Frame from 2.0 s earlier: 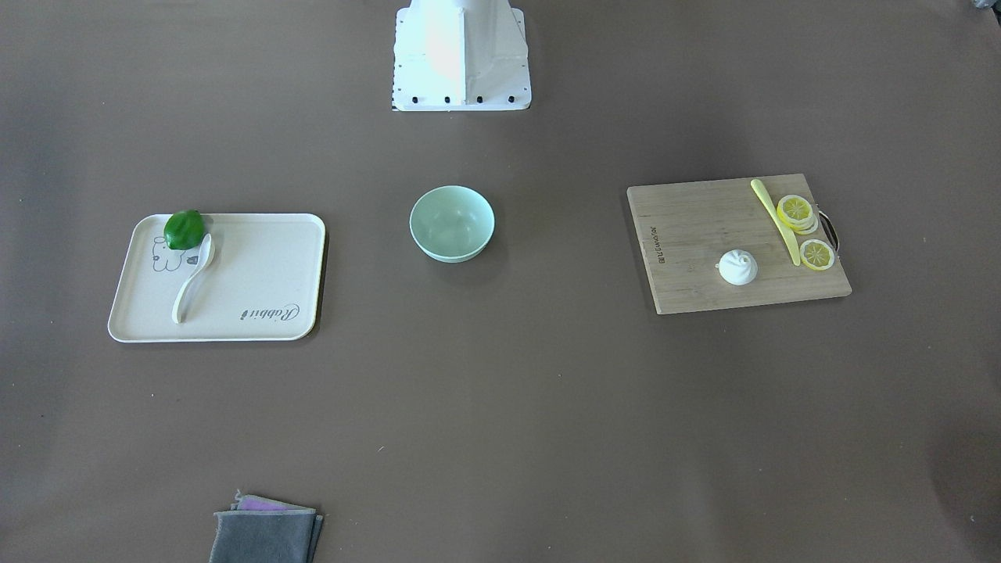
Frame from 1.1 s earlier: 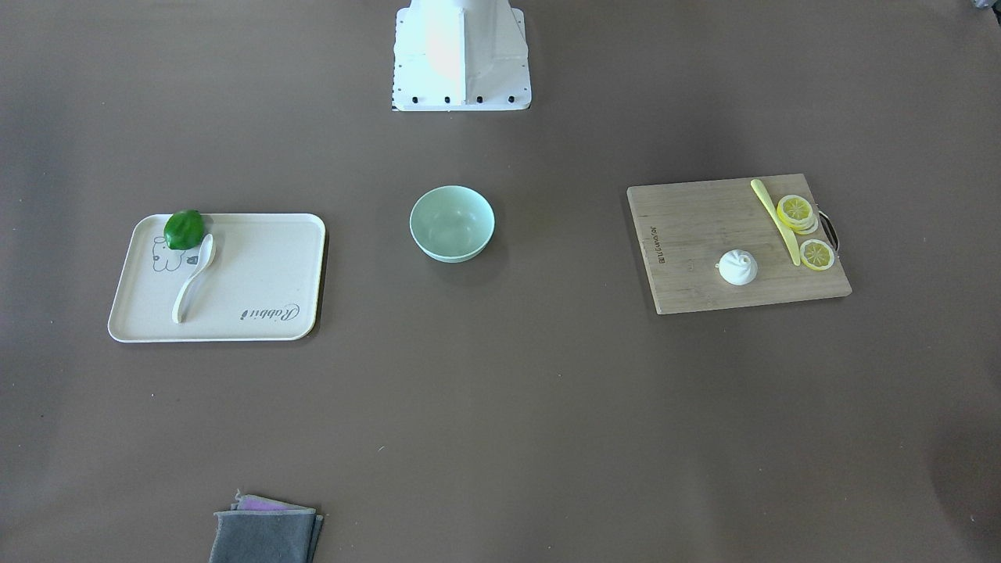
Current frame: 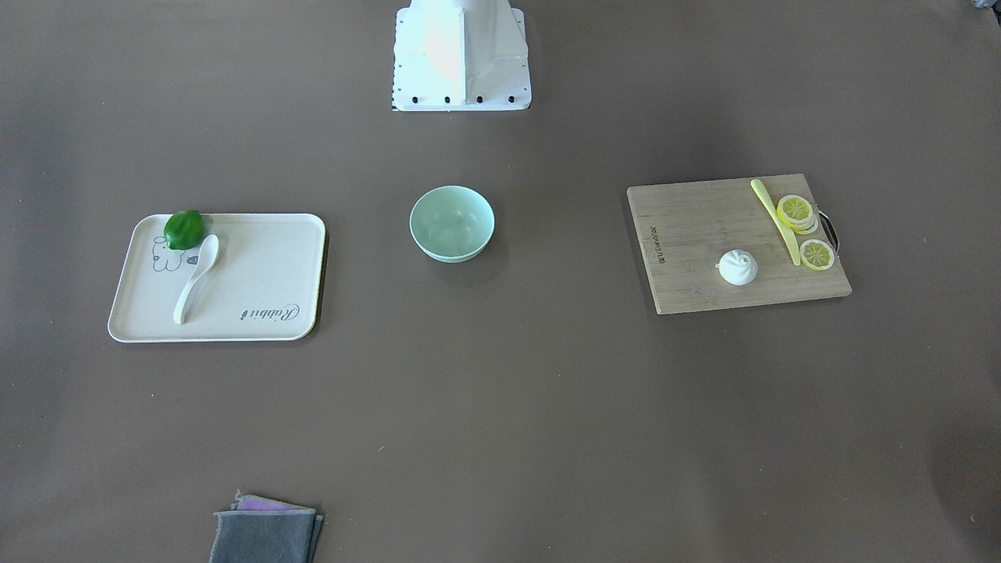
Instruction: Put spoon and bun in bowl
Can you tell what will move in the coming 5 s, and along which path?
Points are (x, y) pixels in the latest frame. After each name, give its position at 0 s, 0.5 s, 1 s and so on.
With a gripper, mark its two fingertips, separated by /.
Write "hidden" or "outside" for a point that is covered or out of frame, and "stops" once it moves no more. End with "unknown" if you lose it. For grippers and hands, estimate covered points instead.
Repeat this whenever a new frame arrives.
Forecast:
robot's left gripper: outside outside outside (999, 275)/(935, 259) (924, 300)/(863, 287) (881, 302)/(822, 285) (872, 301)/(813, 284) (871, 300)/(813, 283) (870, 299)/(812, 281) (870, 298)/(811, 280) (860, 294)/(803, 276)
robot's right gripper: outside outside outside outside (103, 311)/(41, 311) (185, 301)/(127, 297) (207, 292)/(150, 289) (214, 289)/(163, 286) (206, 291)/(176, 289) (189, 296)/(184, 295) (195, 281)/(190, 281)

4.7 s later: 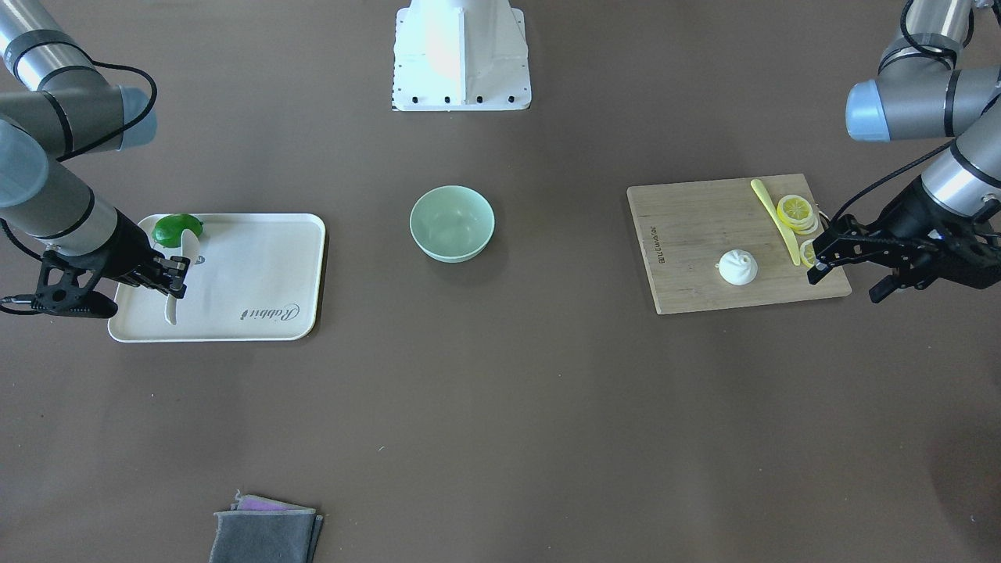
white spoon: (181, 274) (232, 258) (278, 245) (320, 233) (363, 221) (392, 221) (421, 221) (447, 222) (453, 232) (458, 241) (458, 241)
white bun: (737, 267) (737, 267) (736, 267) (735, 267) (734, 267) (694, 265) (655, 262) (618, 259) (599, 255) (572, 248) (504, 218)
robot's left gripper: (870, 298)/(811, 280) (842, 288)/(787, 270) (807, 273)/(757, 254) (778, 265)/(731, 244) (754, 267)/(714, 249) (737, 262)/(727, 257) (686, 262)/(677, 258) (620, 250)/(614, 247) (607, 248)/(601, 246) (576, 239)/(570, 237) (496, 208)/(490, 205)
robot's right gripper: (182, 293)/(178, 293) (225, 276)/(220, 276) (298, 264)/(293, 264) (342, 253)/(338, 253) (367, 240)/(362, 241) (389, 232)/(384, 232) (427, 221)/(422, 221) (456, 233)/(452, 234) (462, 249)/(457, 249) (466, 243)/(427, 248) (402, 250)/(341, 256)

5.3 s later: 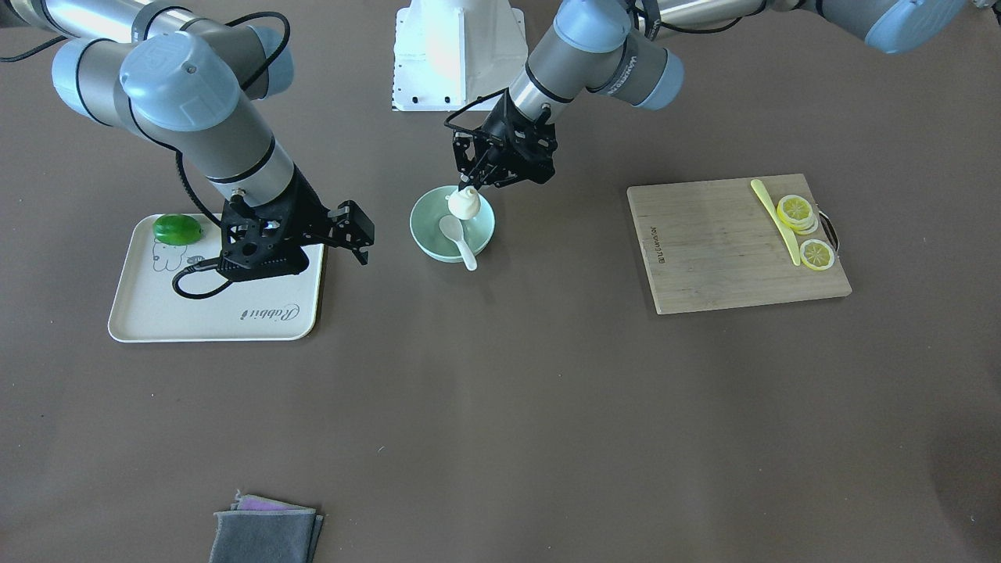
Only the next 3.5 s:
white bun: (465, 202) (440, 218) stops
robot's left gripper: (468, 195)/(462, 192) (461, 200)/(437, 191) (528, 206)/(474, 188) (693, 224)/(632, 210) (971, 237)/(902, 227) outside outside outside
robot's right gripper: (364, 260)/(302, 269) (336, 266)/(274, 278) (284, 269)/(220, 280) (183, 278)/(117, 282) (16, 268)/outside outside outside outside

